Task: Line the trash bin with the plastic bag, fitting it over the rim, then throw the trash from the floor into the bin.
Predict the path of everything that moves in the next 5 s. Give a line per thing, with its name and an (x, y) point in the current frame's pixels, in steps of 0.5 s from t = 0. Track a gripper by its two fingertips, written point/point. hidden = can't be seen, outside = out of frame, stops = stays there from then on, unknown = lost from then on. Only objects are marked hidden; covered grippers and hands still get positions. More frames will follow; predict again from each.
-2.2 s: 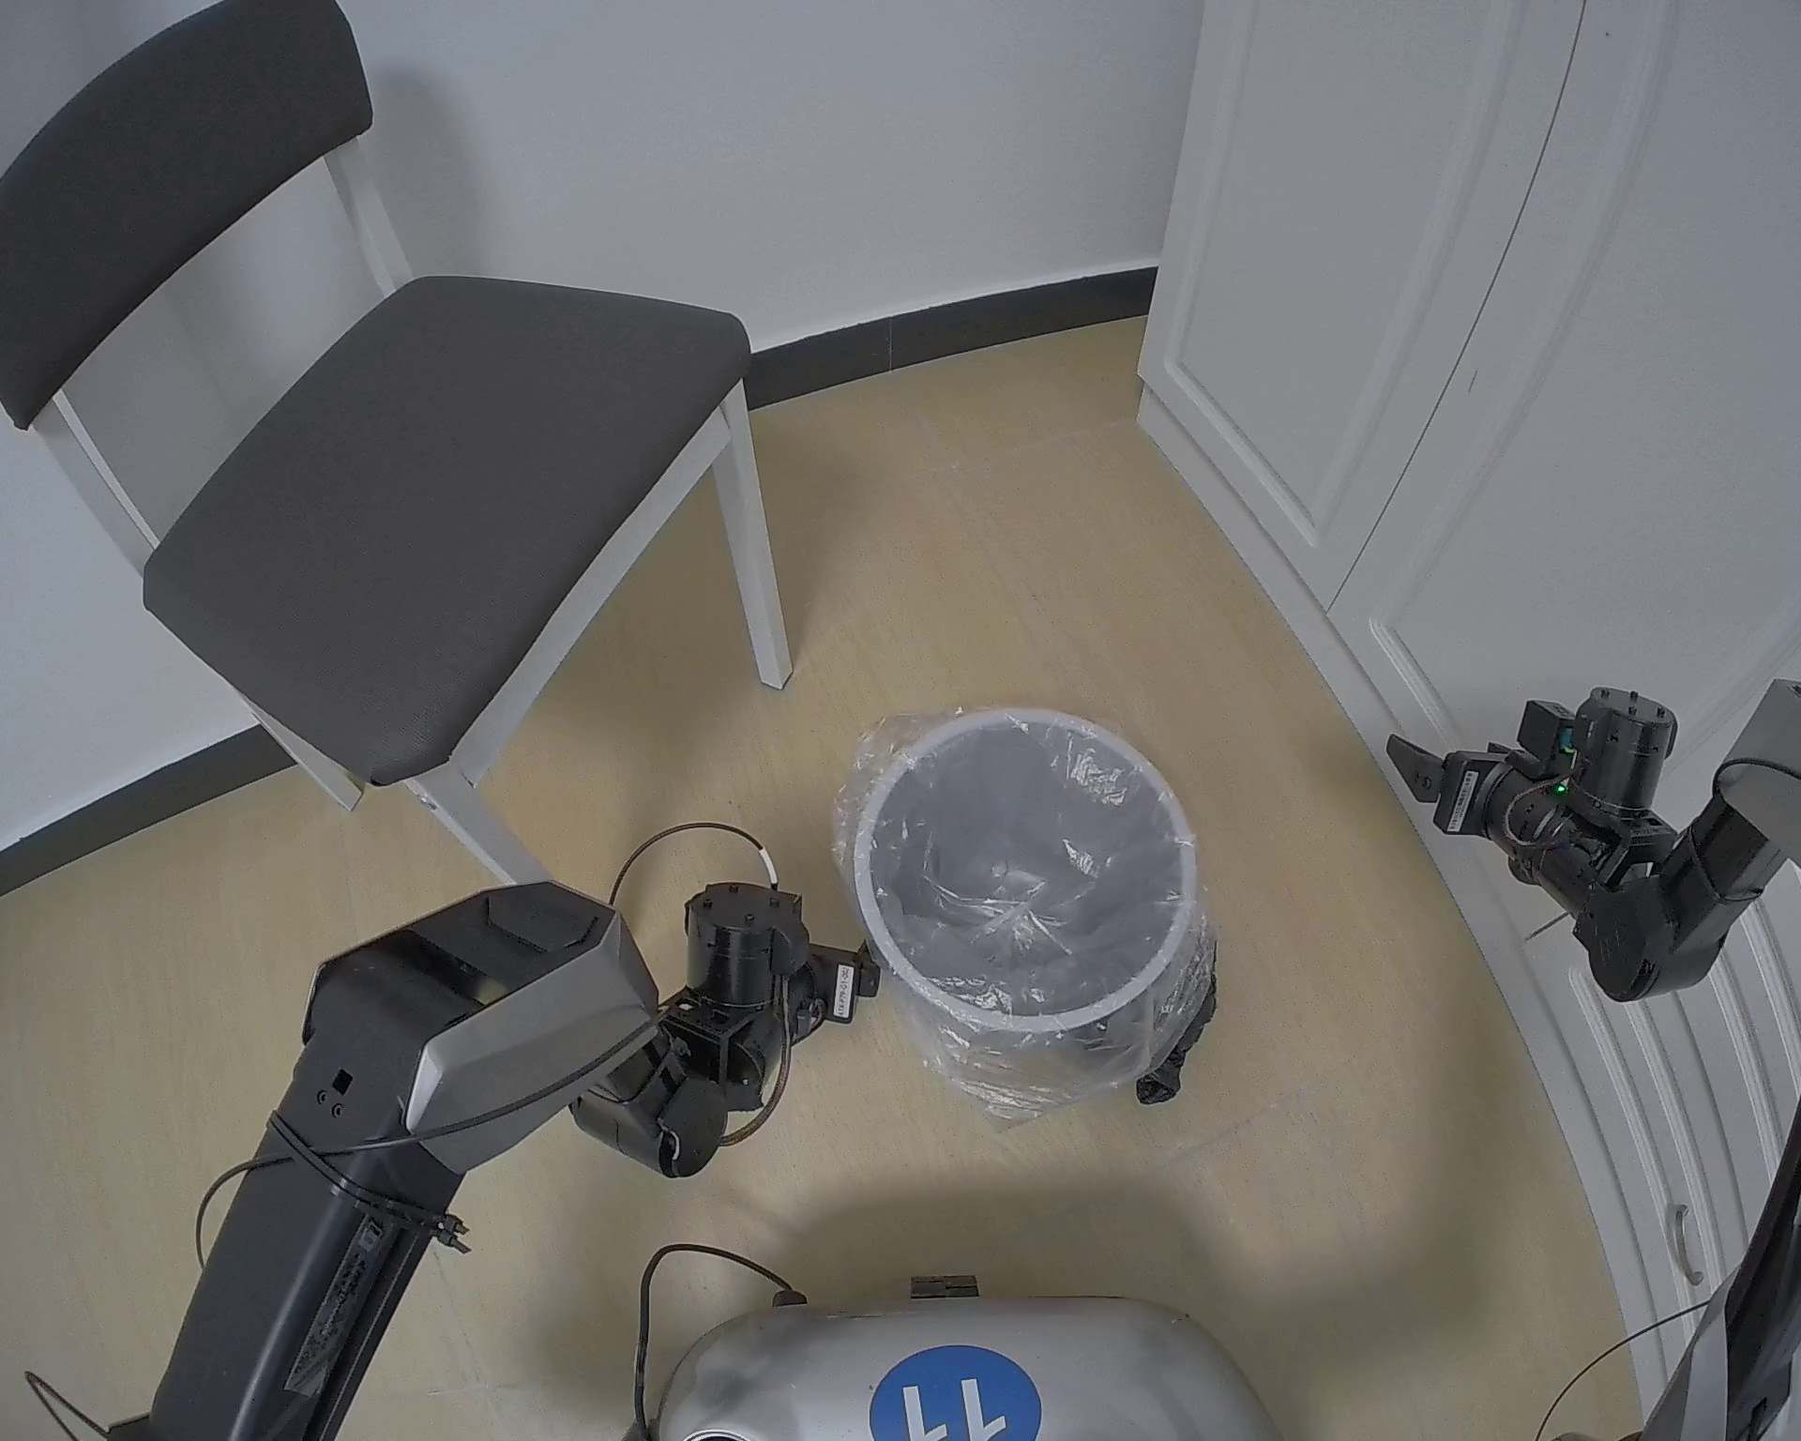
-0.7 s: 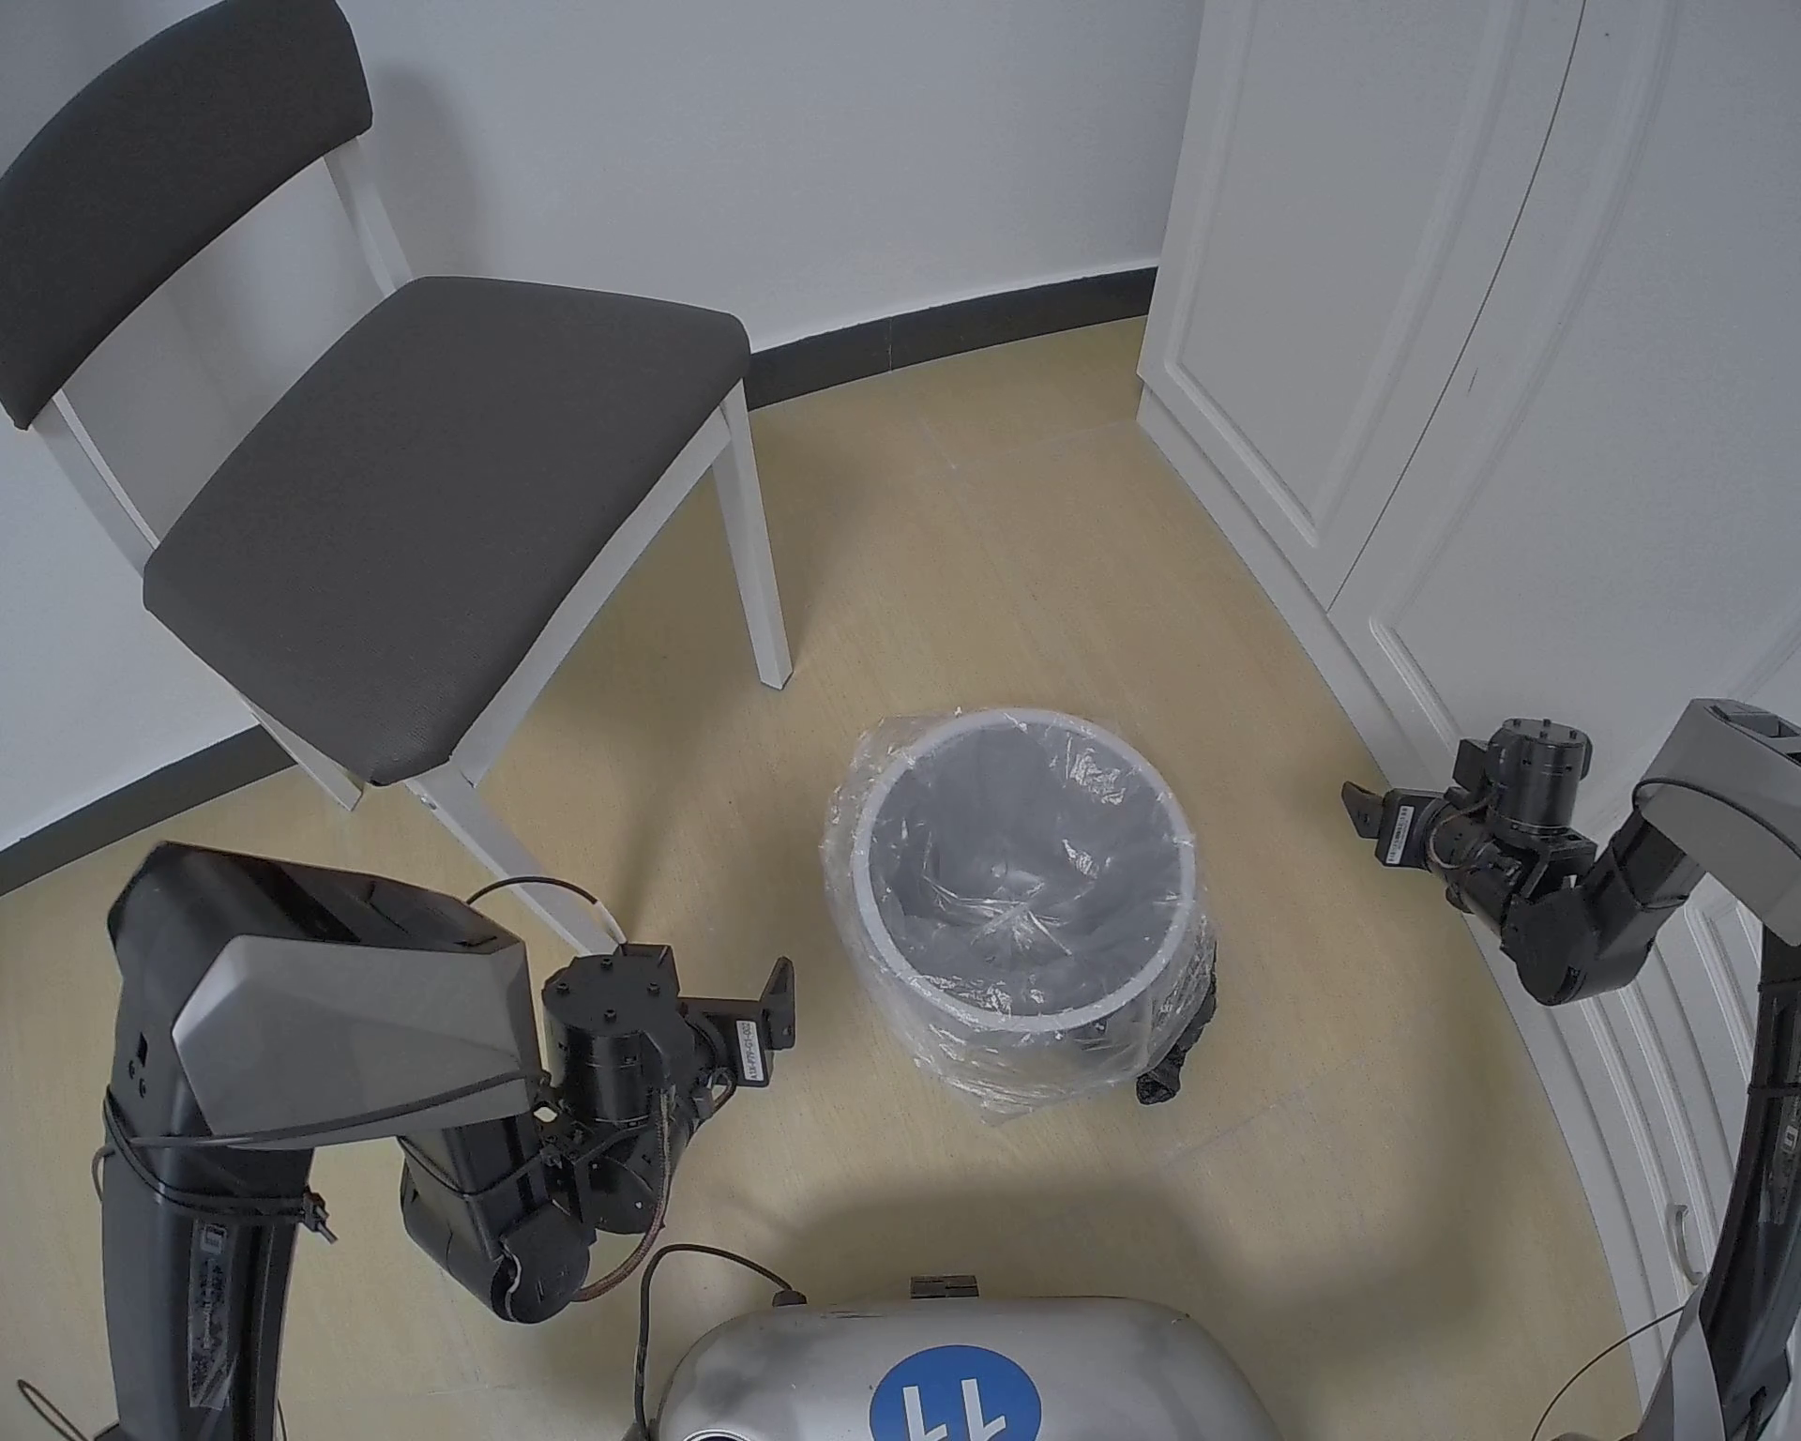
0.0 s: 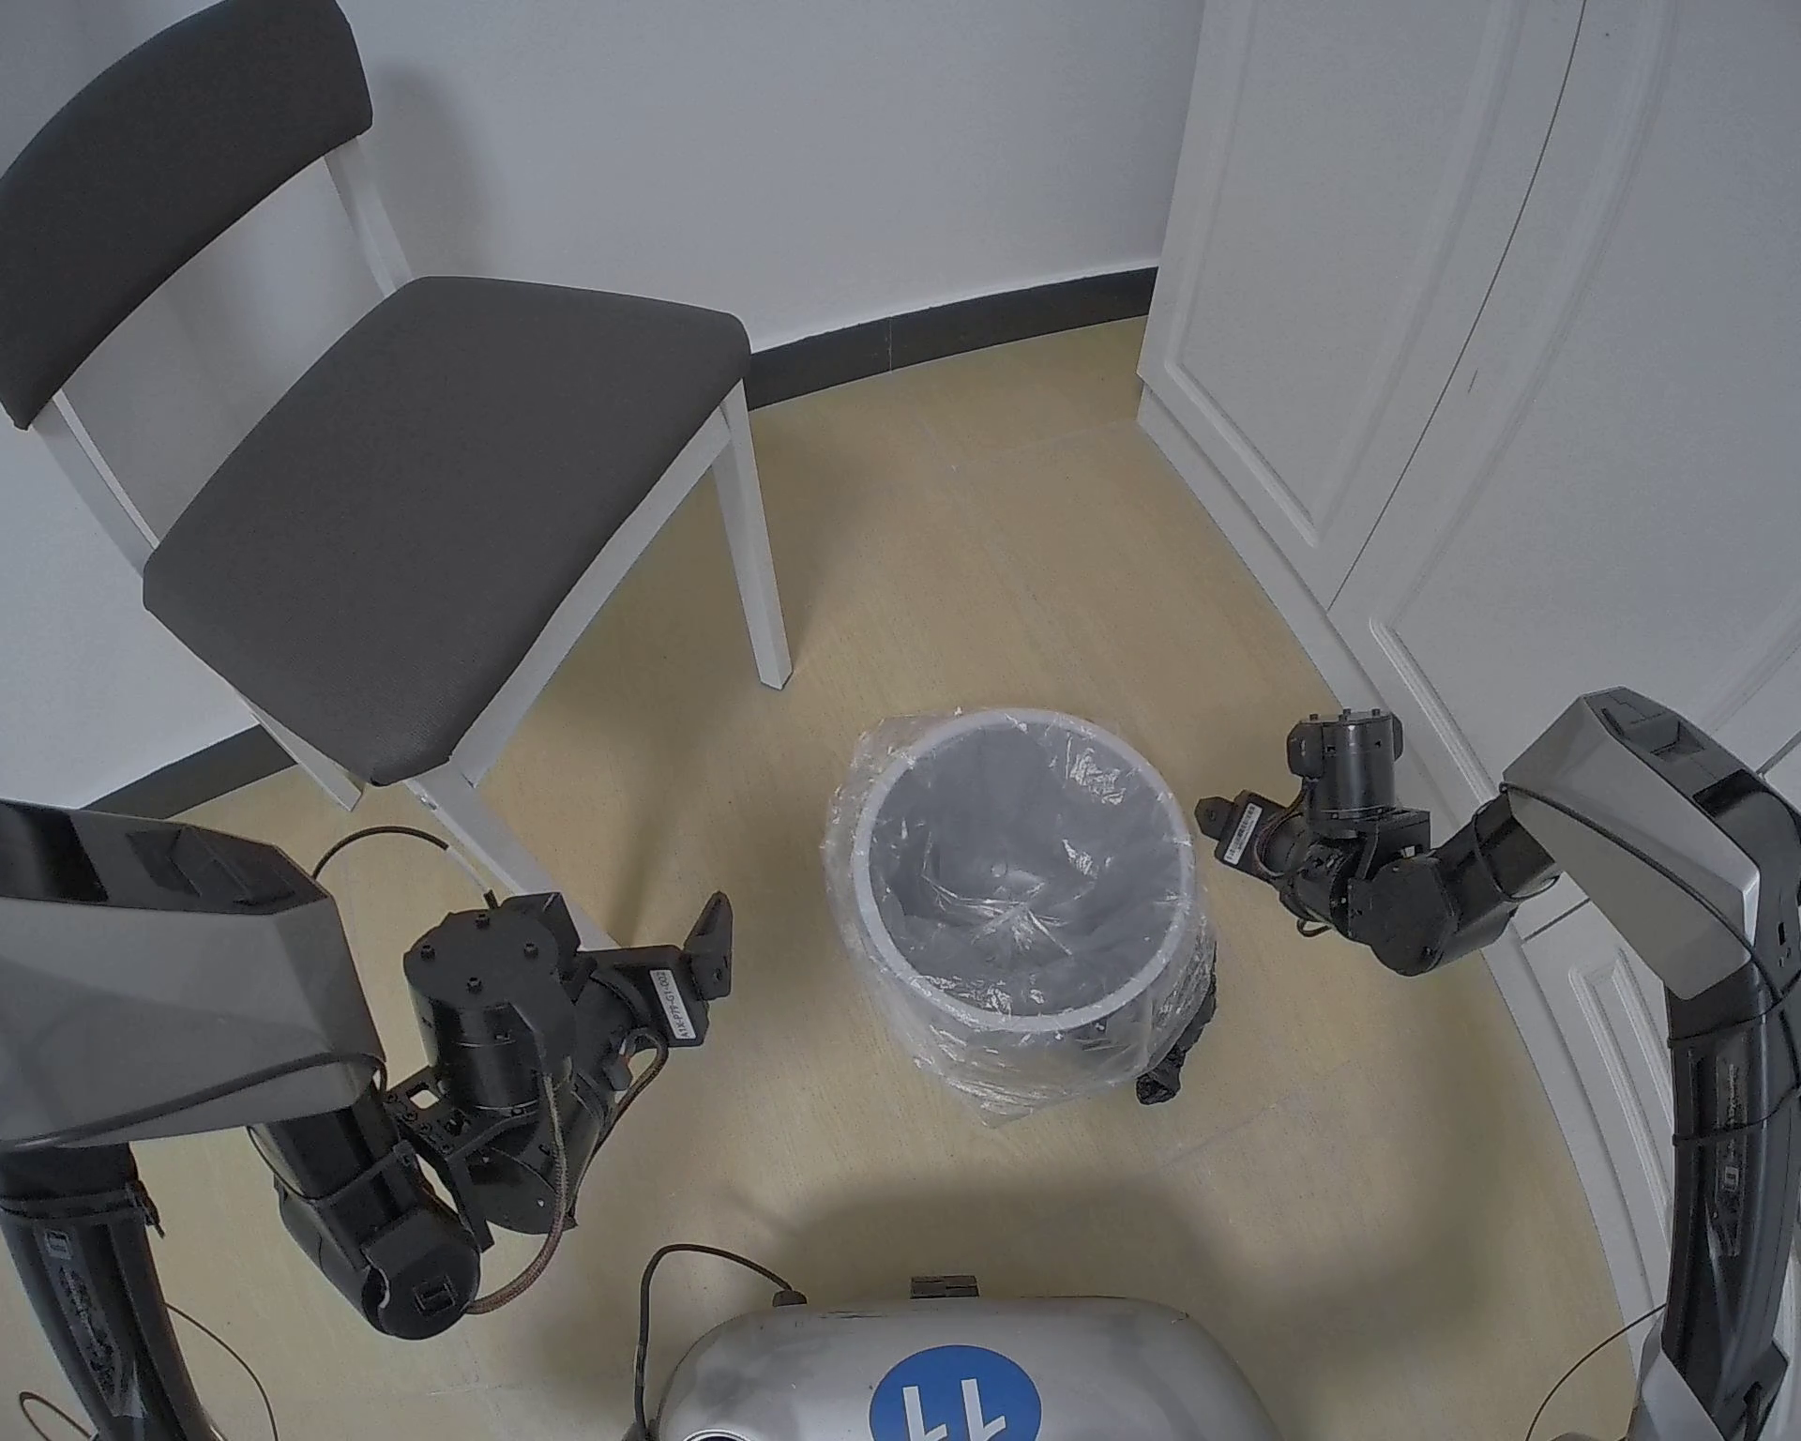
white round trash bin: (1024, 898) (985, 909) (971, 915) stops
clear plastic bin liner: (1019, 909) (985, 920) stops
crumpled black plastic bag: (1159, 1019) (1159, 1019) (1159, 1019) (1159, 1019) (1159, 1019) (1159, 1019) (1159, 1019) (1153, 1020) (1145, 1022) (1159, 1013) (1215, 985)
white printed wrapper: hidden (1151, 926) (1151, 926) (1151, 926) (1151, 926) (1151, 926) (1151, 926) (1150, 928) (1148, 932) (1159, 933) (1212, 908)
robot's left gripper: (567, 923)/(718, 908) (546, 905)/(698, 887) (541, 912)/(693, 895) (533, 919)/(685, 901) (534, 921)/(686, 903) (540, 923)/(691, 906) (539, 936)/(687, 919) (537, 945)/(682, 929) (534, 947)/(680, 932) (534, 955)/(681, 940) (516, 918)/(668, 900)
robot's right gripper: (1208, 810)/(1308, 853) (1163, 856)/(1267, 893) (1150, 894)/(1257, 923) (1220, 936)/(1330, 936) (1177, 926)/(1279, 946) (1168, 919)/(1264, 953) (1135, 938)/(1231, 968) (1116, 990)/(1214, 1015) (1118, 993)/(1215, 1018) (1168, 1007)/(1176, 1009) (1251, 979)/(1258, 981)

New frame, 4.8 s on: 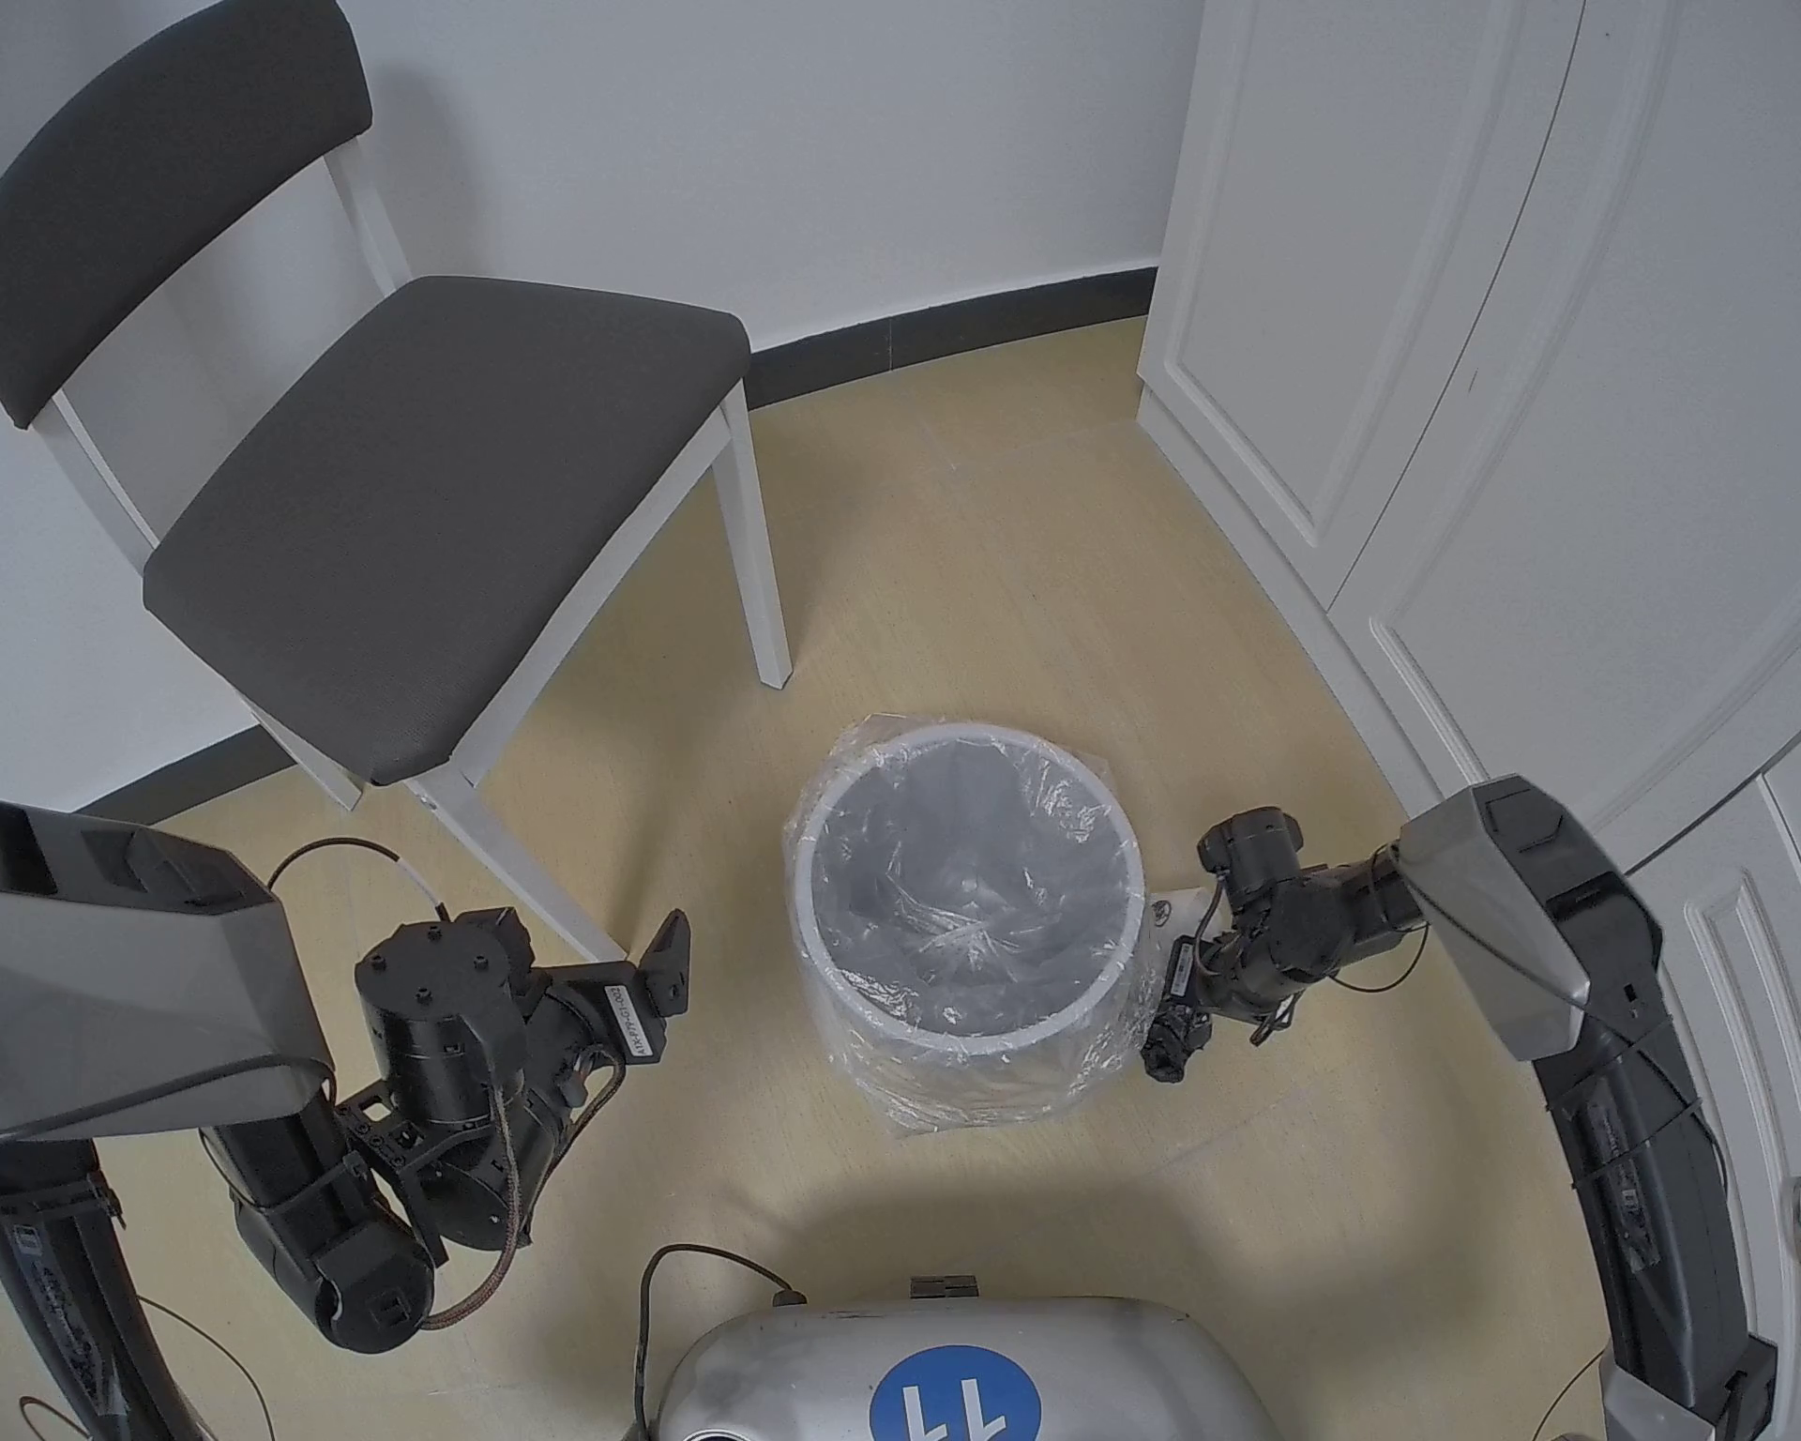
crumpled black plastic bag: (1168, 1008) (1281, 945) (1399, 878) (1493, 781) (1484, 659) (1363, 623) (1182, 618) (1065, 647) (997, 758) (1007, 896) (1059, 815)
white printed wrapper: (1165, 934) (1268, 858) (1369, 777) (1470, 664) (1489, 522) (1378, 482) (1203, 479) (1068, 525) (940, 738) (964, 985) (1051, 908)
robot's left gripper: (527, 942)/(677, 926) (483, 866)/(640, 846) (407, 781)/(573, 758) (342, 725)/(513, 705) (297, 690)/(469, 666) (285, 686)/(458, 665) (275, 684)/(447, 662) (271, 686)/(441, 663) (261, 683)/(429, 657) (246, 676)/(409, 650) (233, 666)/(392, 639)
robot's right gripper: (1196, 1004)/(1203, 1006) (1311, 928)/(1319, 929) (1449, 853)/(1458, 849) (1549, 746)/(1558, 741) (1536, 626)/(1547, 622) (1456, 557)/(1468, 554) (1217, 601)/(1229, 599) (1129, 634)/(1141, 634) (1014, 721)/(1023, 710) (1023, 908)/(1021, 896) (1103, 761)/(1095, 752)

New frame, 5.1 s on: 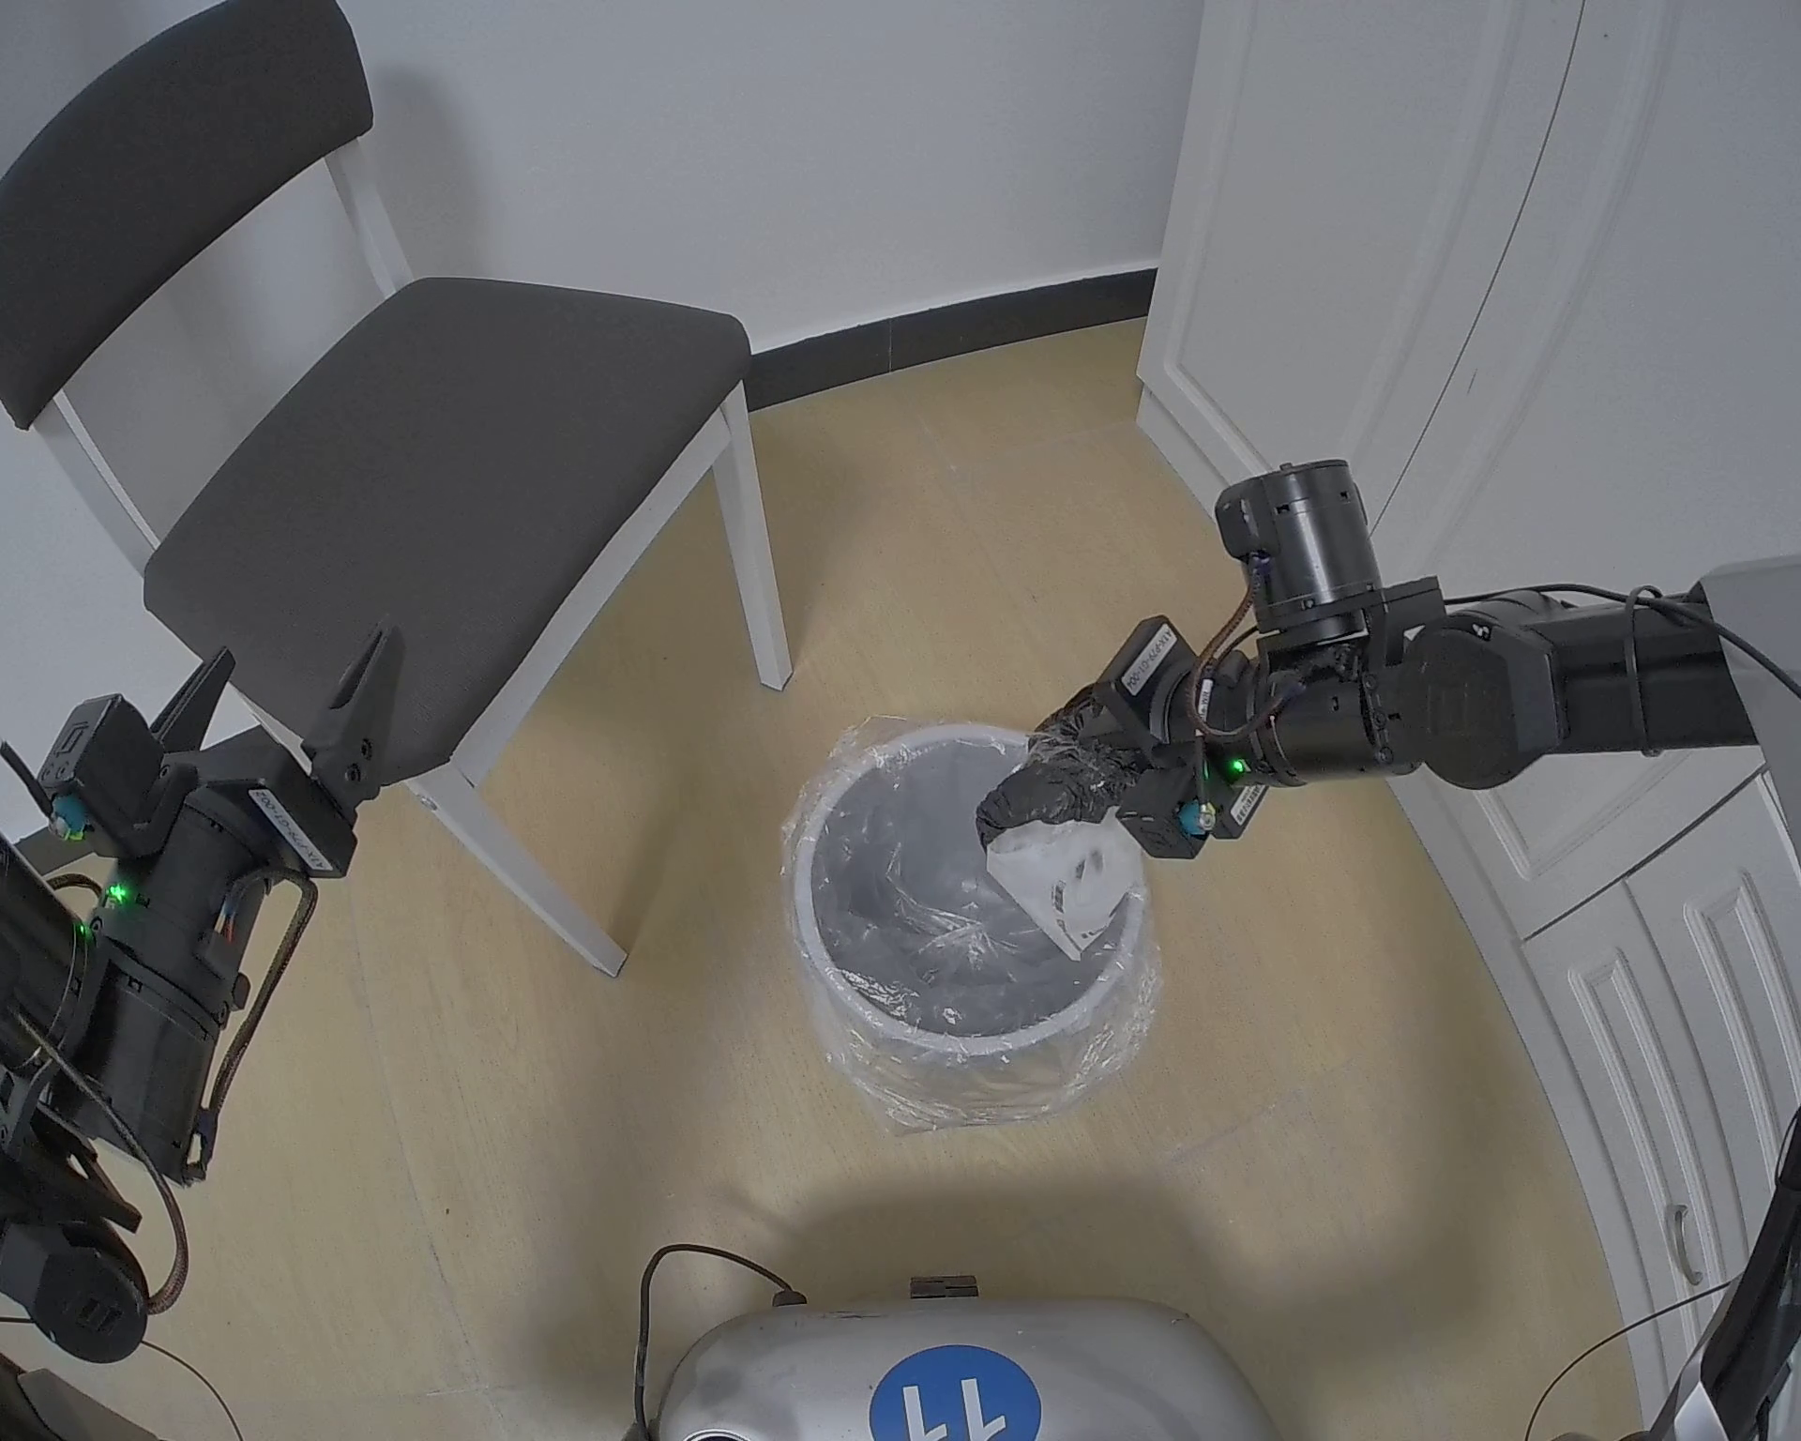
crumpled black plastic bag: (1069, 788) (1024, 819) (963, 852) (927, 880) (930, 900) (934, 919) (939, 906) (946, 884) stops
white printed wrapper: (1067, 878) (1019, 904) (959, 928) (924, 952) (926, 973) (928, 995) (927, 987) stops
robot's left gripper: (231, 666)/(391, 637) (227, 659)/(386, 629) (215, 654)/(371, 621) (208, 644)/(362, 609) (209, 647)/(358, 614) (206, 646)/(355, 613) (197, 643)/(343, 607) (179, 625)/(324, 587) (165, 607)/(306, 571) (159, 604)/(300, 568) (169, 623)/(312, 591)
robot's right gripper: (1096, 749)/(1088, 740) (1046, 779)/(1037, 771) (974, 802)/(966, 794) (943, 843)/(935, 837) (946, 880)/(939, 874) (948, 891)/(940, 884) (994, 924)/(891, 842) (986, 910)/(882, 825) (1013, 905)/(924, 789) (1068, 931)/(1032, 776) (1196, 971)/(1250, 811)

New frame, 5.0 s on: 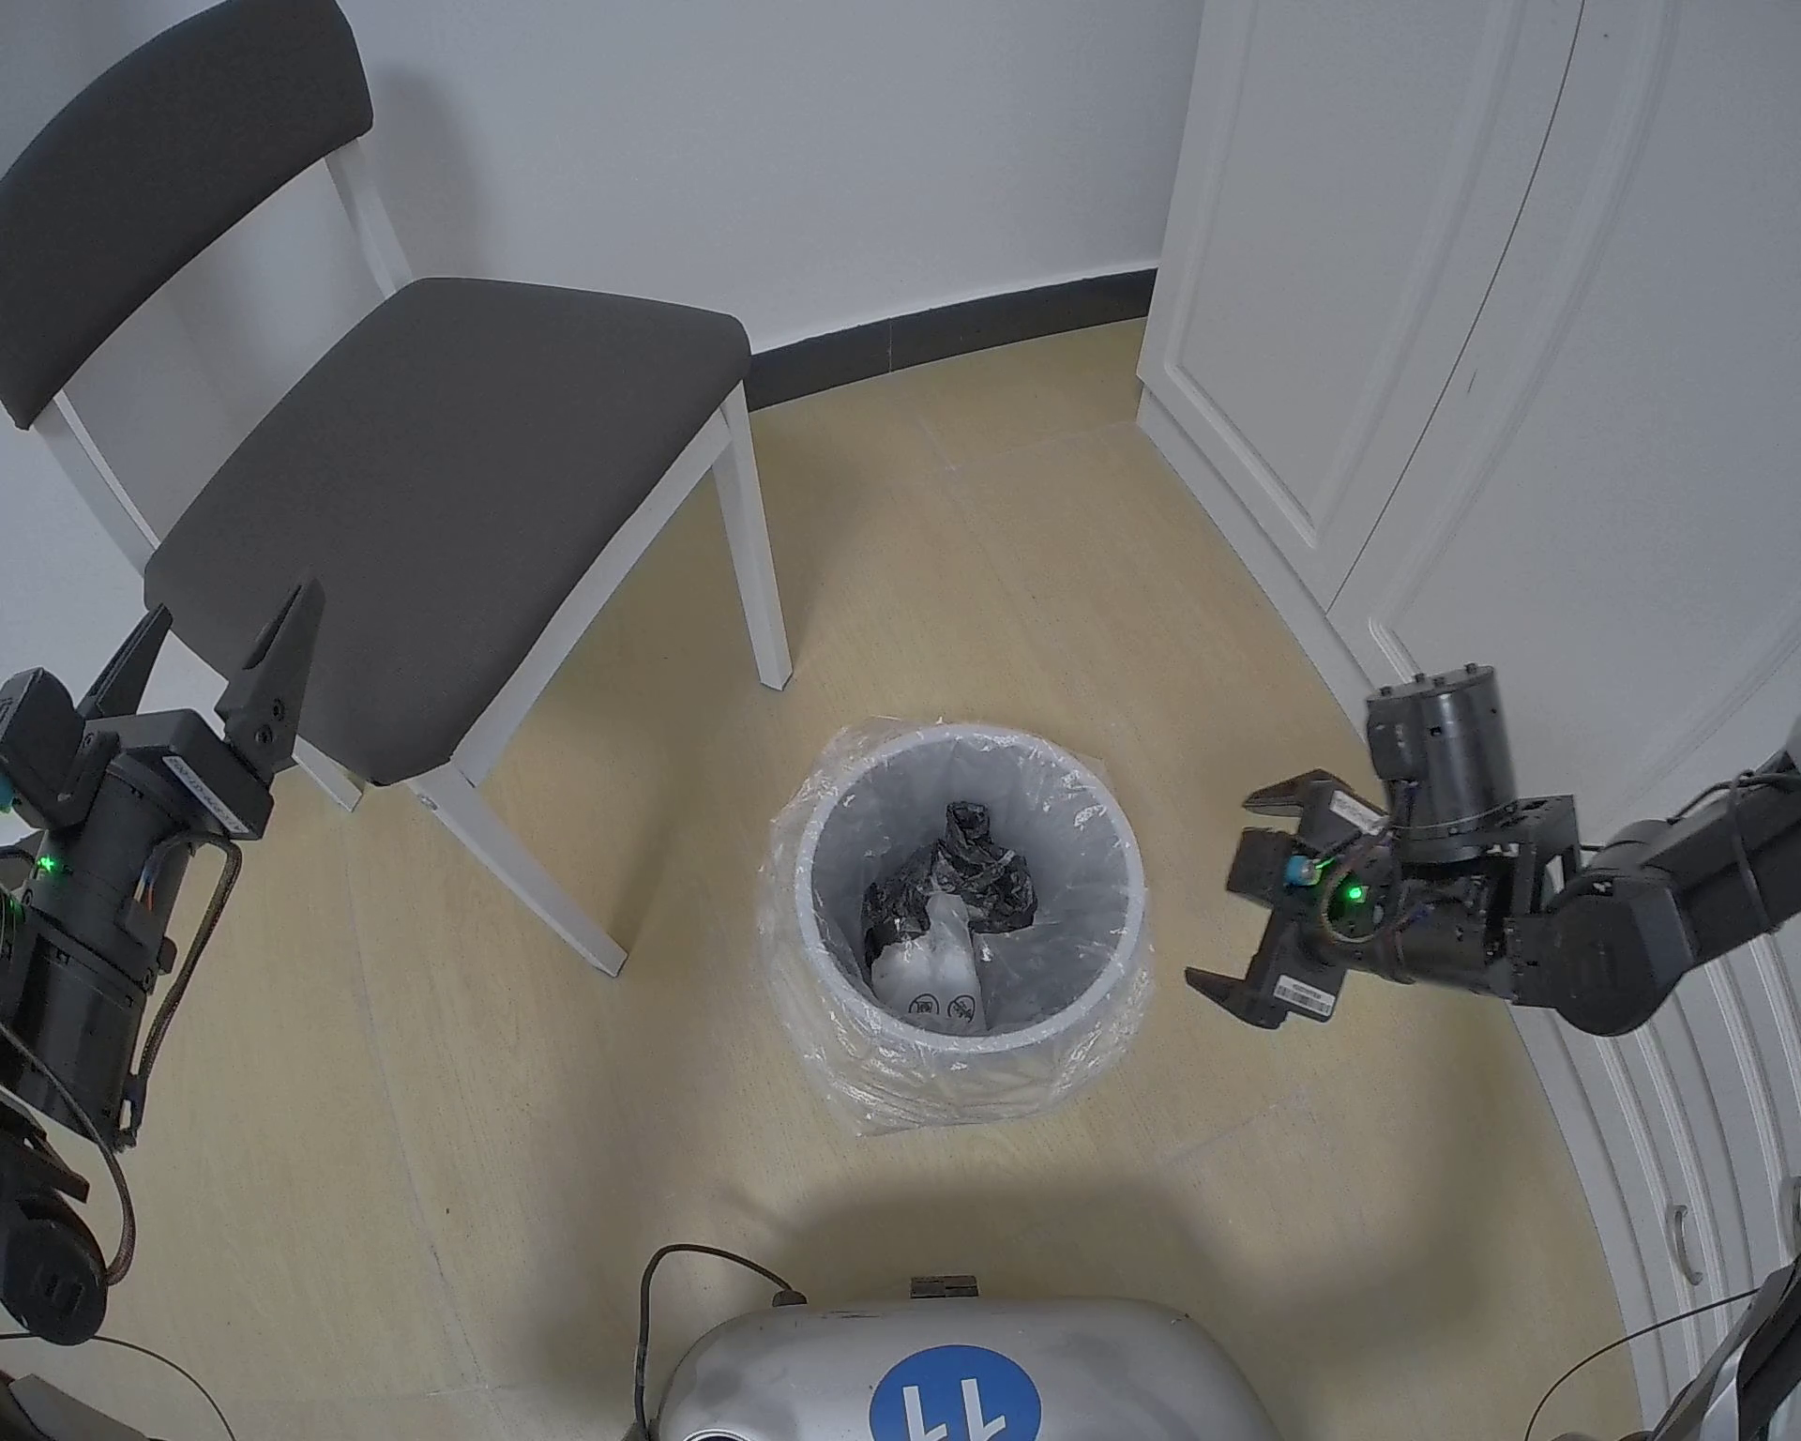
robot's left gripper: (169, 623)/(312, 591) (204, 674)/(351, 655) (238, 713)/(388, 703) (194, 681)/(340, 663) (103, 636)/(240, 599) (27, 605)/(155, 559) (5, 618)/(133, 580) outside/(57, 666) outside outside outside
robot's right gripper: (1196, 971)/(1250, 811) (1284, 922)/(1397, 822) (1343, 780)/(1468, 745) (1412, 775)/(1528, 785) (1403, 693)/(1527, 713) (1433, 670)/(1564, 687) (1503, 612)/(1636, 626) (1567, 636)/(1695, 649) (1676, 668)/(1787, 684) (1797, 729)/outside outside

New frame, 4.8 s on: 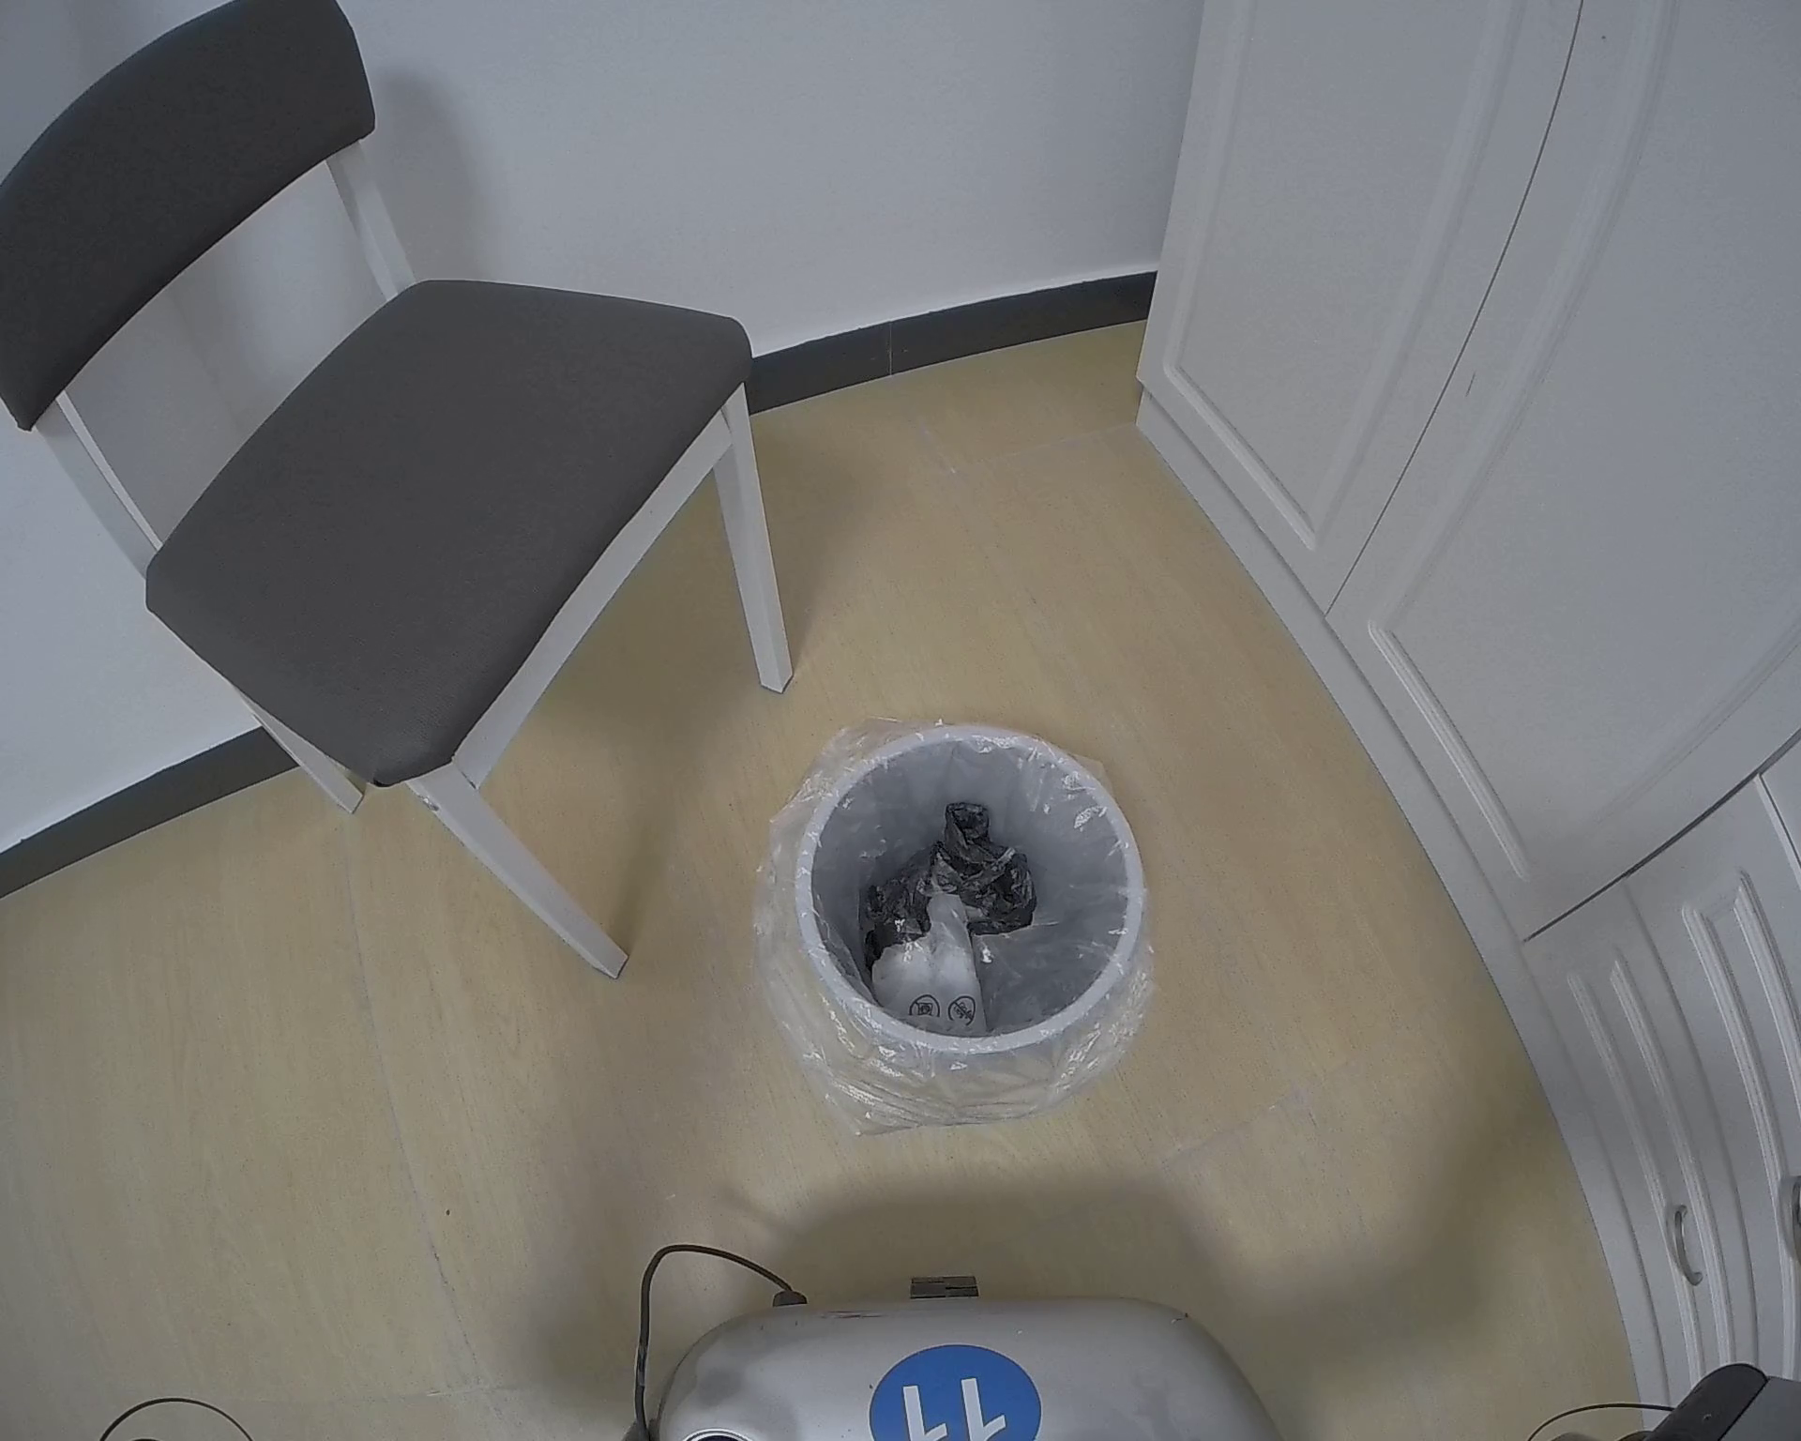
robot's left gripper: outside outside outside outside outside outside outside/(79, 1168) (27, 1187)/(143, 1222) (55, 1195)/(170, 1241) (79, 1208)/(208, 1273) (79, 1208)/(207, 1272)
robot's right gripper: outside outside outside outside outside outside outside (1759, 1142)/outside (1727, 1174)/outside (1718, 1182)/outside (1677, 1227)/(1778, 1149)

